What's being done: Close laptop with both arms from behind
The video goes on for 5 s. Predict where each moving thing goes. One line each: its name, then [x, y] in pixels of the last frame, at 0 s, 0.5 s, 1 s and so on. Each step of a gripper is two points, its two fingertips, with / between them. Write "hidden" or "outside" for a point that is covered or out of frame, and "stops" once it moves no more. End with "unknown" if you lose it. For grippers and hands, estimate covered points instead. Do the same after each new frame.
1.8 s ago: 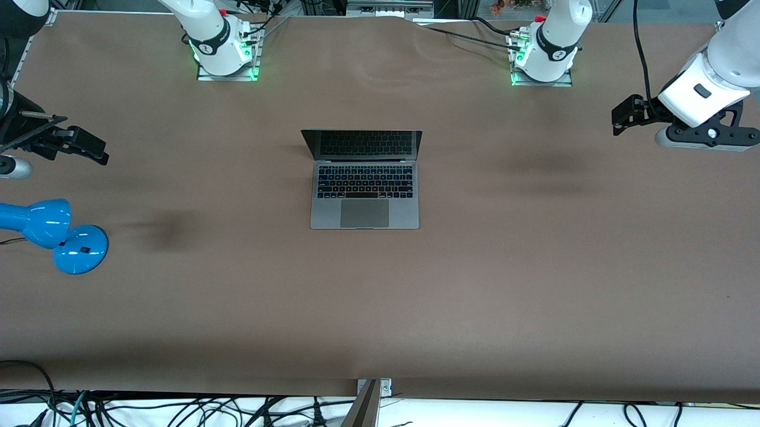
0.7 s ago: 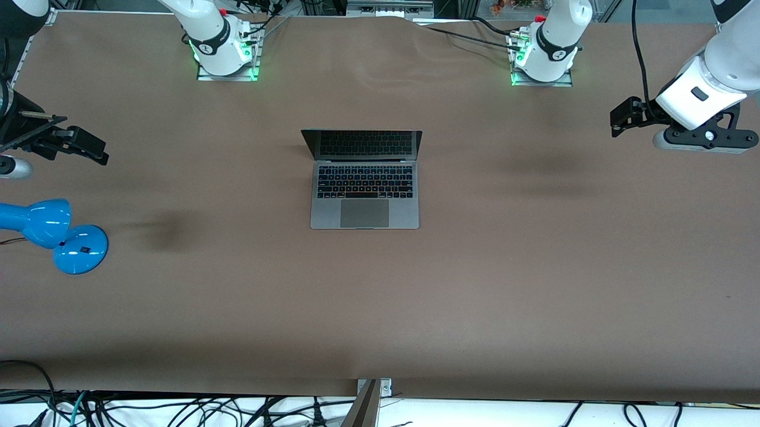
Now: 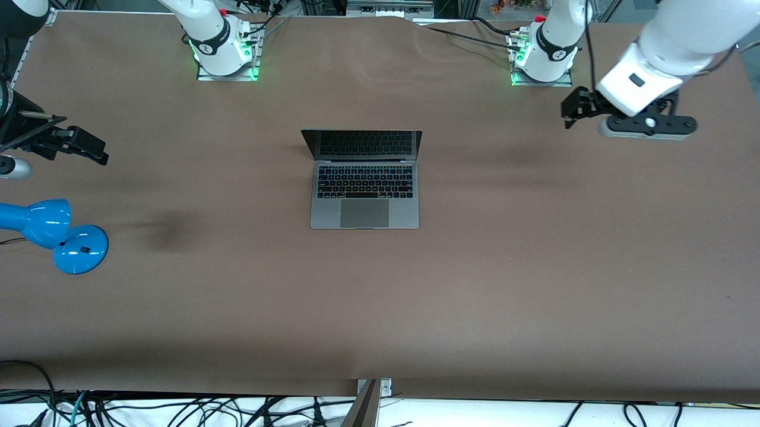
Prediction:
robot's left gripper: [566, 124]/[614, 126] [513, 113]/[558, 112] [463, 104]/[503, 102] [452, 101]/[461, 101] [432, 102]/[433, 102] [417, 109]/[417, 109] [411, 114]/[412, 114] [412, 125]/[413, 125] [415, 138]/[415, 138] [416, 156]/[416, 156] [407, 171]/[407, 170]
robot's right gripper: [56, 156]/[104, 161] [57, 156]/[104, 161] [100, 149]/[145, 149] [182, 126]/[223, 118] [227, 116]/[265, 110] [290, 98]/[308, 98] [316, 110]/[316, 110] [324, 125]/[324, 125] [322, 144]/[323, 144] [318, 166]/[318, 166] [316, 187]/[317, 187]

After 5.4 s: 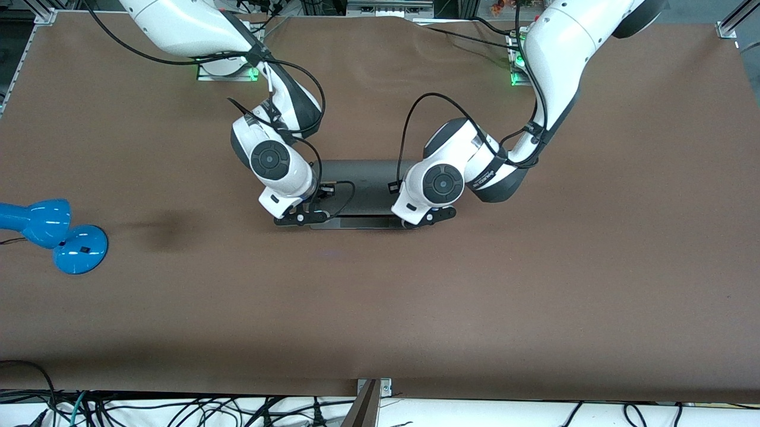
robot's left gripper: [407, 183]/[407, 182] [404, 196]/[404, 196] [403, 202]/[404, 202] [403, 203]/[403, 203] [400, 213]/[413, 209] [401, 208]/[432, 200] [434, 195]/[470, 189] [500, 180]/[543, 181] [581, 152]/[629, 156] [628, 150]/[675, 157] [639, 146]/[689, 153]
robot's right gripper: [316, 199]/[316, 199] [315, 210]/[315, 210] [315, 216]/[315, 216] [312, 223]/[317, 222] [279, 219]/[308, 219] [245, 215]/[283, 219] [173, 206]/[214, 210] [87, 178]/[135, 176] [41, 132]/[93, 131] [42, 129]/[93, 130] [50, 129]/[99, 130]

